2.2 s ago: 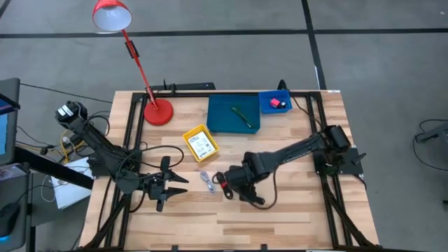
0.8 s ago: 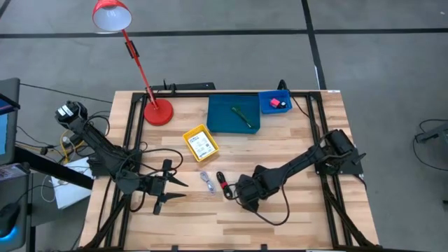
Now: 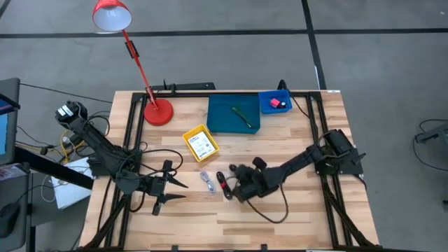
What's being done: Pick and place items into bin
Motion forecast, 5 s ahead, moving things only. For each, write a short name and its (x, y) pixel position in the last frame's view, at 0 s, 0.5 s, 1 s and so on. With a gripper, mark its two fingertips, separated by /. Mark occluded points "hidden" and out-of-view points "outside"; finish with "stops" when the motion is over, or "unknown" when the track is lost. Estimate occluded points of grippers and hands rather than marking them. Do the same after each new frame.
black coiled cable: (238, 178) (228, 146) hidden hidden hidden (243, 113) stops
robot's left gripper: (188, 188)/(186, 196) (188, 188)/(186, 196) (188, 188)/(186, 196) (188, 188)/(186, 196) (189, 186)/(188, 194) (202, 168)/(200, 176) (217, 175)/(214, 182) (213, 178)/(209, 184) (219, 186)/(214, 191) (227, 184)/(222, 188) (227, 182)/(223, 186)
robot's right gripper: (240, 175)/(241, 174) (234, 142)/(234, 141) (239, 116)/(240, 112) (240, 115)/(242, 109) (261, 148)/(261, 142) (262, 171)/(263, 164) (267, 183)/(268, 177) (269, 190)/(271, 184) (272, 196)/(274, 189) stops

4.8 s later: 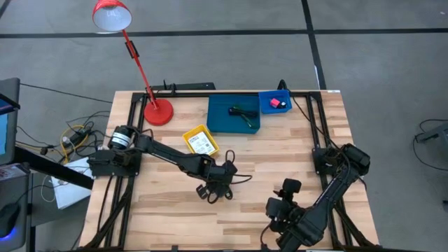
black cable with red strap: (224, 185) (224, 185) (225, 185) (225, 185) hidden hidden hidden hidden (240, 123) stops
robot's left gripper: (227, 183)/(222, 187) (227, 182)/(222, 186) (226, 185)/(221, 189) (230, 177)/(228, 179) (235, 134)/(233, 136) (224, 103)/(223, 106) (227, 104)/(224, 109) (229, 106)/(224, 111) (217, 122)/(211, 127) (208, 165)/(201, 170) (211, 186)/(204, 190)

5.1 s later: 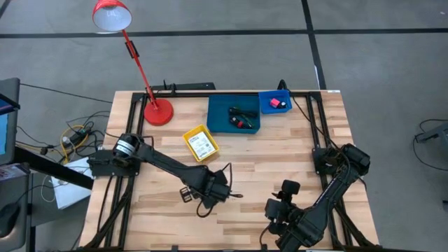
white coiled cable: hidden hidden hidden hidden hidden (218, 153) (228, 118) (237, 105) (240, 116) stops
robot's left gripper: (209, 186)/(202, 190) (209, 183)/(202, 186) (212, 178)/(206, 182) (208, 180)/(202, 184) (209, 181)/(208, 181) (222, 156)/(221, 156) (229, 112)/(228, 113) (234, 98)/(234, 99) (237, 97)/(237, 102) (227, 111)/(228, 117) (255, 127)/(254, 135)
robot's right gripper: (270, 200)/(272, 193) (270, 200)/(272, 193) (270, 200)/(272, 193) (270, 200)/(272, 193) (270, 199)/(272, 193) (270, 200)/(272, 193) (270, 200)/(272, 193) (271, 200)/(273, 193) (271, 200)/(273, 193) (269, 206)/(271, 199) (251, 214)/(251, 205)

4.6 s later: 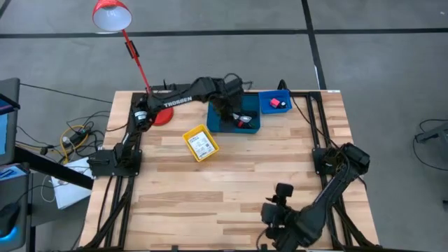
robot's left gripper: (228, 117)/(229, 123) (252, 125)/(250, 133) (192, 117)/(191, 127) (160, 134)/(158, 142) (170, 151)/(168, 158) (173, 157)/(171, 163) (174, 156)/(173, 162) (174, 152)/(174, 158) stops
robot's right gripper: (265, 205)/(266, 198) (256, 213)/(254, 203) (281, 173)/(278, 164) (309, 155)/(305, 147) (321, 152)/(316, 147) (313, 167)/(307, 161) (297, 182)/(292, 177) (293, 183)/(288, 177) (285, 176)/(282, 170) stops

